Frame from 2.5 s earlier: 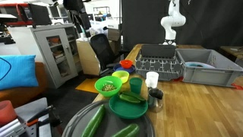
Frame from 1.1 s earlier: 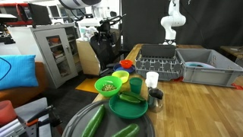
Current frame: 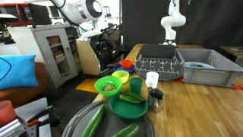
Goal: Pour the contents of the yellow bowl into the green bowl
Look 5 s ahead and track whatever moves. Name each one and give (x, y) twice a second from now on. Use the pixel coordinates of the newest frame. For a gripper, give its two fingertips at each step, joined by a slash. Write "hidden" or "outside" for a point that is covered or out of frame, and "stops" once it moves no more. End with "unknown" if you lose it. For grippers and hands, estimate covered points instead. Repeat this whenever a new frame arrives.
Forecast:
yellow bowl: (120, 76) (120, 76) (120, 76) (120, 76) (120, 76) (120, 76) (120, 76) (120, 76) (120, 76) (121, 74) (124, 69)
black robot gripper: (102, 55)/(114, 53) (102, 62)/(114, 59) (102, 61)/(114, 58) (103, 64)/(115, 61) (105, 67)/(117, 64) (106, 70)/(117, 66) (106, 73)/(116, 69) (108, 75)/(115, 73) (112, 76)/(114, 75) (114, 74)/(116, 74) (117, 69)/(118, 68)

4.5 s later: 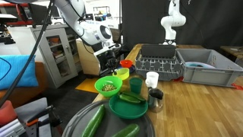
yellow bowl: (121, 74) (124, 68) (126, 63) (124, 61) (120, 61) (122, 62) (122, 62) (124, 62) (128, 62) (129, 63) (129, 63)
black robot gripper: (114, 74)/(116, 73) (117, 68)/(118, 68) (119, 63)/(120, 62) (116, 60)/(117, 60) (112, 60)/(114, 59) (114, 60)/(115, 59) (114, 60)/(115, 59) (116, 59)/(118, 59) (120, 58)/(121, 58) (122, 59)/(123, 58) (122, 59)/(123, 59)

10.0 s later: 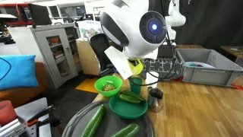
yellow bowl: (132, 65) (134, 67) (136, 68) (136, 69) (136, 69) (136, 69) (135, 69) (135, 70) (135, 70) stops
black robot gripper: (125, 59)/(127, 59) (127, 60)/(129, 60) (129, 62)/(130, 62) (129, 62)/(131, 62) (129, 62)/(131, 62) (129, 62)/(131, 62) (129, 62)/(130, 63) (128, 62)/(130, 63) (128, 63)/(129, 63) stops

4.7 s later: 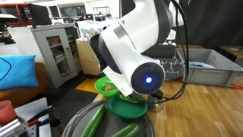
yellow bowl: (134, 71) (134, 72) (134, 72) (134, 72) (133, 72) (132, 71) (130, 65) (129, 65) (127, 66) (127, 64) (127, 68)
black robot gripper: (127, 64)/(129, 64) (127, 64)/(129, 65) (127, 64)/(128, 65) (127, 65)/(128, 65) (126, 65)/(128, 65) (125, 63)/(127, 64) (122, 59)/(124, 59) (121, 60)/(122, 60) (119, 63)/(120, 62) (118, 62)/(119, 61) (119, 66)/(120, 65)

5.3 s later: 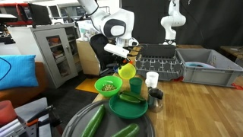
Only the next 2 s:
yellow bowl: (127, 71) (123, 74) (121, 75) stops
black robot gripper: (119, 69)/(120, 68) (115, 71)/(118, 70) (113, 66)/(121, 67) (113, 53)/(123, 56) (110, 51)/(119, 55)

